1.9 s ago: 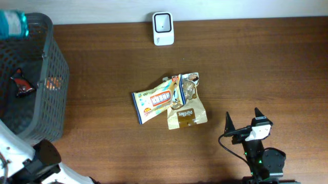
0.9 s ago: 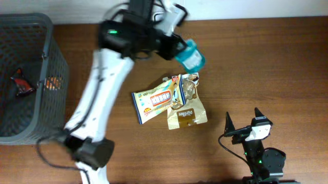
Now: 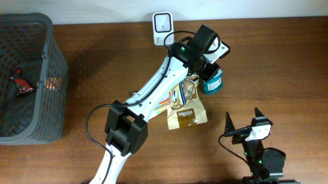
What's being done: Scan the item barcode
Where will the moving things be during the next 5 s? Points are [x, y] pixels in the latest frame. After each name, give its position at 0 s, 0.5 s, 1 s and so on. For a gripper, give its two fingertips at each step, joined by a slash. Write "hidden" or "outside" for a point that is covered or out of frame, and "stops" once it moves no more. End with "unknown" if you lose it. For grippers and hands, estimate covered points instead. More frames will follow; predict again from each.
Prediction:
robot's left gripper: [211, 69]/[216, 73] [215, 62]/[224, 70] [175, 35]/[191, 44] [141, 34]/[165, 42] [141, 34]/[165, 42] [142, 34]/[166, 42] [155, 45]/[176, 50] [126, 34]/[150, 38] [61, 30]/[89, 25] [6, 58]/[32, 41] outside

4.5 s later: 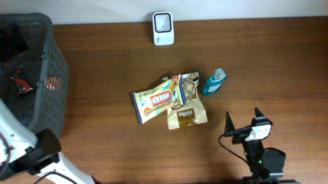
small orange packet: [53, 84] [53, 84] [53, 84] [53, 84] [53, 84] [53, 84] [53, 84] [53, 84] [53, 84] [40, 69] [27, 54]
robot's left gripper: [6, 58]/[32, 41] outside outside/[4, 59] outside/[12, 63] [10, 87]/[26, 64] [33, 90]/[46, 69] [44, 90]/[56, 69] [47, 95]/[57, 75] [51, 87]/[53, 82] [43, 85]/[45, 80] [8, 60]/[10, 53]

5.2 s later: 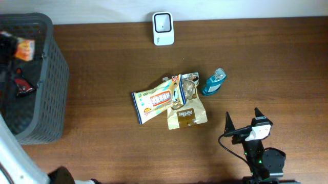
small orange packet: [22, 48] [107, 49] [146, 70] [148, 79] [144, 77] [141, 74] [139, 73] stops
robot's left gripper: [16, 50]/[17, 42] [101, 48]/[106, 43] [140, 64]/[145, 62] [143, 75]/[149, 74] [131, 75]/[149, 74] [129, 63]/[143, 61] [82, 36]/[111, 30] [30, 48]/[60, 32] outside/[15, 51] outside/[20, 57] [5, 76]/[24, 60]

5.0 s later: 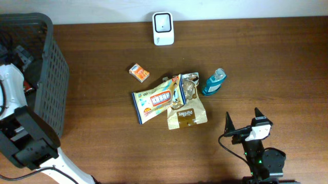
red and black snack packet: [22, 83] [22, 83] hidden hidden hidden hidden [3, 53] [41, 36] [128, 92] [141, 86] [145, 84]
robot's left gripper: [4, 75]/[23, 59] [7, 85]/[23, 72] [11, 85]/[24, 73] [16, 90]/[30, 77] [20, 90]/[31, 81] [23, 88]/[28, 83] [11, 65]/[17, 61] [28, 30]/[34, 27] [129, 57]/[134, 56] [136, 65]/[151, 64] [106, 89]/[136, 90]

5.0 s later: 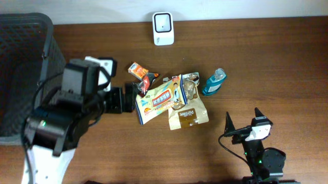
robot's left gripper: [105, 91]/[135, 92] [100, 108]/[130, 109] [100, 105]/[131, 106] [103, 102]/[133, 102] stops
robot's right gripper: [226, 113]/[252, 109] [226, 113]/[252, 109] [226, 113]/[252, 109] [226, 113]/[252, 109] [226, 113]/[252, 109] [207, 126]/[227, 112] [204, 140]/[221, 114] [210, 114]/[231, 95] [201, 81]/[217, 82] [213, 75]/[233, 85] [213, 73]/[228, 81]

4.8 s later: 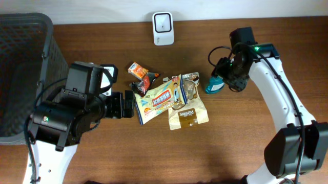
teal mouthwash bottle: [216, 82] [216, 82] [217, 85] [217, 88] [218, 94] [221, 95] [224, 97] stops
robot's right gripper: [214, 76]/[228, 84] [215, 69]/[227, 78] [218, 70]/[226, 75] [221, 78]/[228, 80] [220, 84]/[227, 83] [226, 84]/[232, 83] [216, 89]/[241, 84] [220, 88]/[244, 97] [229, 84]/[244, 98] [229, 81]/[240, 97] [227, 85]/[234, 99]

